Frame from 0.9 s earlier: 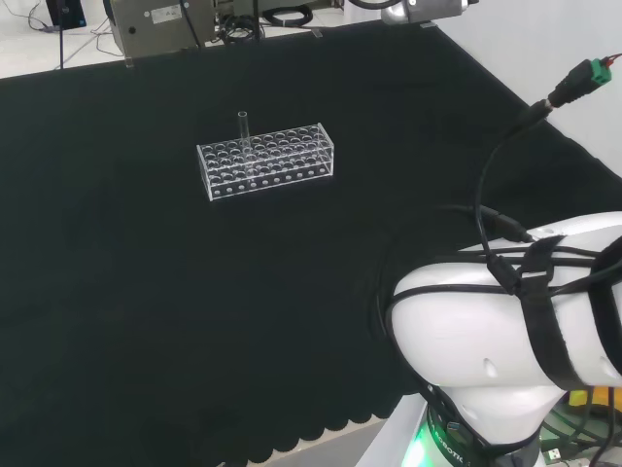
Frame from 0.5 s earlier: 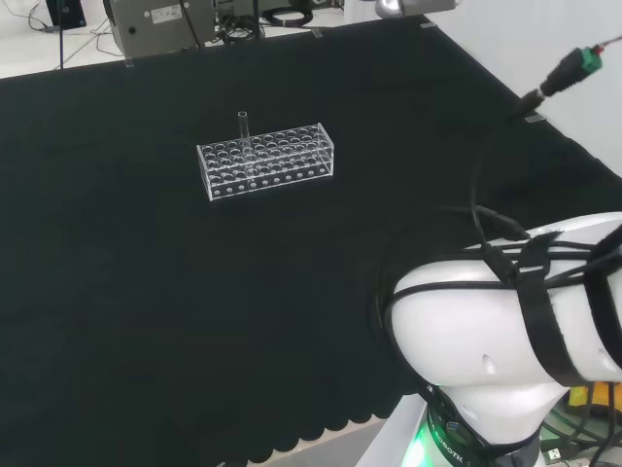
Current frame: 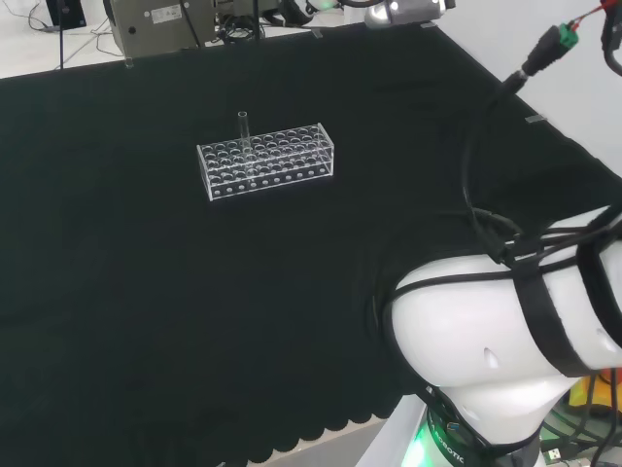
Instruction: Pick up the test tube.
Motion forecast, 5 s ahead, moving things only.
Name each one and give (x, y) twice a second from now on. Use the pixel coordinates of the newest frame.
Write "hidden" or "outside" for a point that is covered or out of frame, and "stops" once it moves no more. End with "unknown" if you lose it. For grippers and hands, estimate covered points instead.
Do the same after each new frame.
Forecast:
robot's hand: outside outside outside outside (228, 23) (228, 56) (220, 88) (221, 112) (225, 127) stops

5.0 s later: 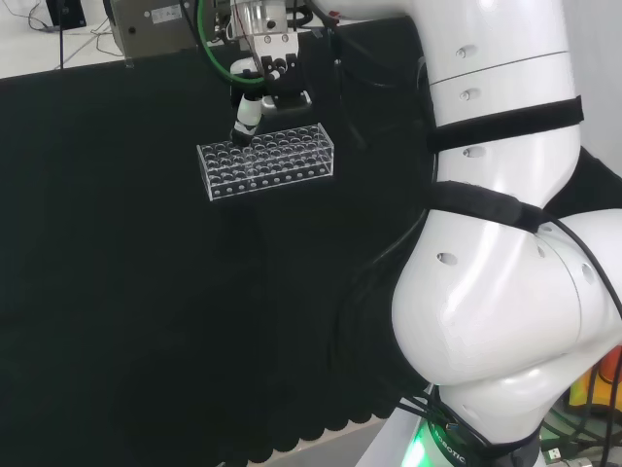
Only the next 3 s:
clear glass test tube: (248, 149) (247, 149) (243, 149) (242, 145) (242, 135) (243, 124) (243, 118)
robot's hand: (225, 132) (222, 122) (218, 120) (217, 118) (215, 108) (217, 98) (220, 74)

